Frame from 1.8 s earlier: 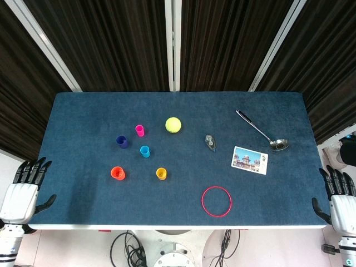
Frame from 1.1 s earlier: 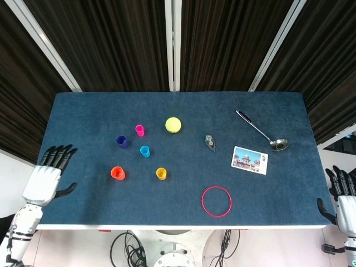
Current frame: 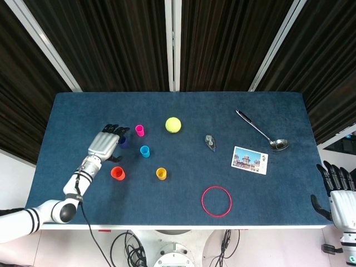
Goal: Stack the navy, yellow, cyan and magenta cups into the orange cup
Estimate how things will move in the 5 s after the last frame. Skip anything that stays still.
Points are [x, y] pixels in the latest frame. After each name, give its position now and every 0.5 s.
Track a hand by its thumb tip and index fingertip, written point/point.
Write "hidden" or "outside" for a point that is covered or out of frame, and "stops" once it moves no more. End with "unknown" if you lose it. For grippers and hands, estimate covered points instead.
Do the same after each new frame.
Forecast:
navy cup: [122, 142] [122, 142] [122, 142] [124, 140] [123, 142] [117, 153] [114, 162] hidden hidden hidden hidden
left robot hand: [121, 157]/[129, 129] [120, 154]/[126, 132] [122, 150]/[127, 134] [124, 147]/[128, 133] [123, 148]/[127, 135] [118, 159]/[122, 146] [116, 172]/[121, 159] [119, 178]/[125, 166] [119, 178]/[127, 165] [124, 179]/[136, 159] [138, 181]/[152, 158]
right robot hand: [313, 195]/[318, 165] [315, 195]/[321, 164] [317, 195]/[323, 164] [317, 194]/[324, 164] [317, 194]/[324, 164] [318, 194]/[325, 163] [319, 194]/[327, 163] [321, 196]/[329, 165] [321, 195]/[330, 165] [323, 195]/[331, 164] [324, 195]/[334, 165]

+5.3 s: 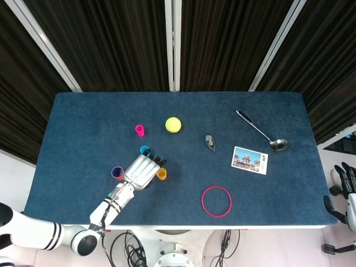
yellow cup: [161, 174] [161, 174] [161, 174] [163, 173] [147, 167] hidden hidden hidden [117, 172] hidden [117, 172]
left robot hand: [151, 182]/[166, 161] [159, 181]/[173, 162] [160, 180]/[170, 167] [161, 179]/[170, 167] [141, 176]/[149, 161] [119, 178]/[127, 164] [118, 177]/[125, 164] [118, 177]/[126, 161] [122, 174]/[134, 149] [144, 166]/[152, 142] [145, 163]/[153, 142]
right robot hand: [326, 196]/[335, 166] [330, 197]/[341, 166] [333, 197]/[345, 166] [334, 197]/[346, 166] [332, 197]/[343, 166] [327, 197]/[336, 167] [329, 198]/[340, 167] [329, 198]/[339, 167] [327, 197]/[337, 166] [327, 197]/[337, 167] [330, 197]/[340, 166]

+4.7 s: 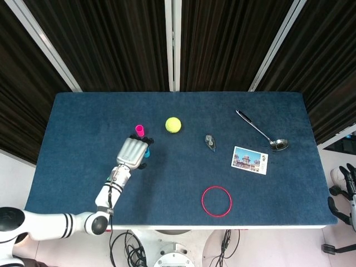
cyan cup: [145, 151] [145, 151] [145, 151] [145, 151] [137, 153] [120, 163] [112, 171] [116, 172] [117, 172] hidden hidden
left robot hand: [146, 165]/[154, 141] [145, 162]/[152, 142] [144, 160]/[149, 144] [144, 158]/[149, 144] [138, 159]/[140, 145] [121, 170]/[122, 156] [112, 177]/[114, 163] [115, 177]/[120, 156] [123, 157]/[127, 133] [135, 143]/[138, 119] [139, 139]/[142, 117]
right robot hand: [330, 197]/[340, 166] [330, 196]/[340, 166] [330, 196]/[340, 165] [329, 196]/[339, 165] [328, 195]/[338, 165] [325, 195]/[334, 165] [323, 196]/[331, 165] [324, 197]/[331, 166] [322, 197]/[329, 165] [324, 196]/[332, 165] [327, 196]/[336, 165]

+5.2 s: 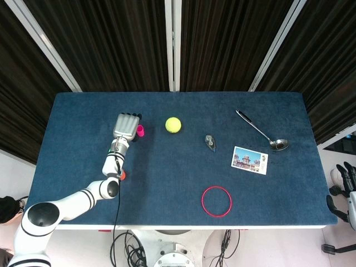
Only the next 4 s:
magenta cup: [140, 131] [140, 131] [140, 131] [139, 131] [140, 130] [142, 130] [127, 160] [117, 169] [117, 171]
left robot hand: [138, 138]/[141, 117] [139, 138]/[144, 120] [140, 137]/[144, 122] [140, 136]/[143, 122] [142, 136]/[144, 122] [144, 135]/[145, 122] [128, 166]/[130, 152] [117, 175]/[119, 160] [116, 177]/[121, 154]
right robot hand: [328, 196]/[337, 165] [327, 194]/[335, 163] [328, 194]/[336, 163] [329, 195]/[338, 164] [329, 195]/[338, 164] [329, 194]/[339, 162] [323, 197]/[330, 166] stops

